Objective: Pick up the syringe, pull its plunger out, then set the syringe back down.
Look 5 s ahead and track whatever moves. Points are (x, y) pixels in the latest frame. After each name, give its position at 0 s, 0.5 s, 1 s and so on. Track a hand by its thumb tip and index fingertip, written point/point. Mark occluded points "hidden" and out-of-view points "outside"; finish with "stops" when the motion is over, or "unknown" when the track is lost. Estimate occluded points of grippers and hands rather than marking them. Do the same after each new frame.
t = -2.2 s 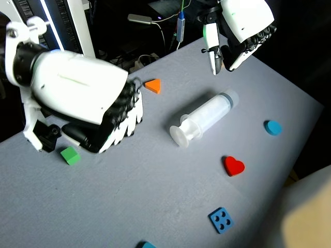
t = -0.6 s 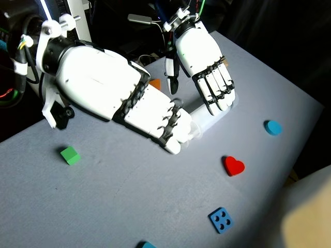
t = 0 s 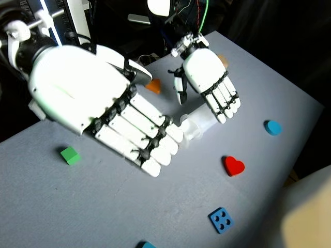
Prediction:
large translucent plastic syringe: (205, 118) (205, 118) (205, 118) (203, 115) (201, 112) (198, 109) (205, 110) (213, 108) (215, 107) (215, 106) (216, 104)
left robot hand: (151, 80)/(182, 138) (150, 72)/(182, 121) (152, 76)/(184, 124) (152, 77)/(184, 126) (152, 77)/(183, 128) (157, 70)/(186, 132) (154, 55)/(187, 125) (127, 80)/(176, 119) (137, 91)/(189, 122) (152, 99)/(205, 125) (163, 105)/(215, 128)
right robot hand: (182, 104)/(223, 123) (183, 112)/(221, 131) (185, 116)/(220, 137) (184, 114)/(214, 134) (181, 112)/(208, 130) (176, 111)/(200, 134) (181, 106)/(204, 136) (190, 101)/(214, 133) (191, 99)/(216, 133) (191, 97)/(217, 131) (193, 96)/(219, 129)

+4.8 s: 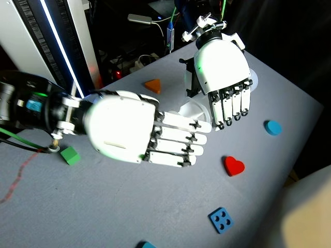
large translucent plastic syringe: (215, 105) (218, 102) (218, 102) (218, 102) (215, 103) (209, 105) (202, 107) (198, 109) (195, 110) (194, 111) (191, 113)
left robot hand: (158, 104)/(211, 128) (169, 105)/(219, 128) (174, 103)/(226, 126) (176, 107)/(221, 126) (173, 107)/(209, 125) (166, 105)/(196, 124) (156, 105)/(186, 126) (147, 109)/(176, 132) (140, 114)/(167, 138) (136, 118)/(163, 142) (130, 120)/(156, 146)
right robot hand: (191, 97)/(217, 130) (194, 96)/(222, 128) (194, 96)/(222, 128) (194, 96)/(222, 128) (192, 95)/(219, 128) (187, 95)/(211, 130) (183, 95)/(207, 131) (183, 95)/(208, 130) (186, 95)/(212, 130) (188, 95)/(214, 130) (188, 94)/(215, 130)

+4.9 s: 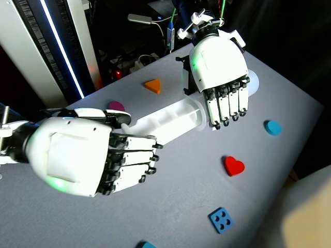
large translucent plastic syringe: (191, 113) (191, 113) (190, 113) (190, 114) (192, 118) (189, 121) (182, 125) (176, 128) (176, 134) (176, 137) (175, 137)
left robot hand: (130, 119)/(157, 145) (127, 122)/(153, 148) (124, 124)/(149, 150) (126, 125)/(156, 157) (133, 124)/(178, 170) (133, 106)/(186, 167) (134, 98)/(178, 163) (134, 97)/(170, 157) (132, 97)/(167, 155) stops
right robot hand: (188, 95)/(214, 130) (190, 94)/(217, 129) (192, 94)/(219, 128) (194, 94)/(221, 127) (194, 94)/(221, 126) (192, 96)/(217, 126) (184, 103)/(207, 132) (177, 110)/(196, 138) (177, 117)/(196, 145) (178, 120)/(197, 148) (177, 121)/(195, 149)

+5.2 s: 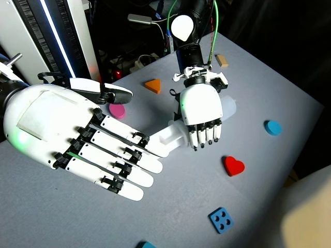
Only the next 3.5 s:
large translucent plastic syringe: (174, 136) (171, 140) (167, 144) stops
left robot hand: (132, 96)/(169, 153) (132, 96)/(169, 153) (132, 97)/(169, 153) (132, 97)/(169, 152) (132, 97)/(168, 153) (132, 101)/(162, 153) (129, 116)/(139, 151) (126, 124)/(130, 141)
right robot hand: (176, 121)/(194, 149) (171, 125)/(195, 156) (166, 129)/(195, 163) (158, 129)/(193, 166) (165, 122)/(208, 157) (174, 114)/(219, 145) (190, 108)/(211, 119) (193, 108)/(209, 110)

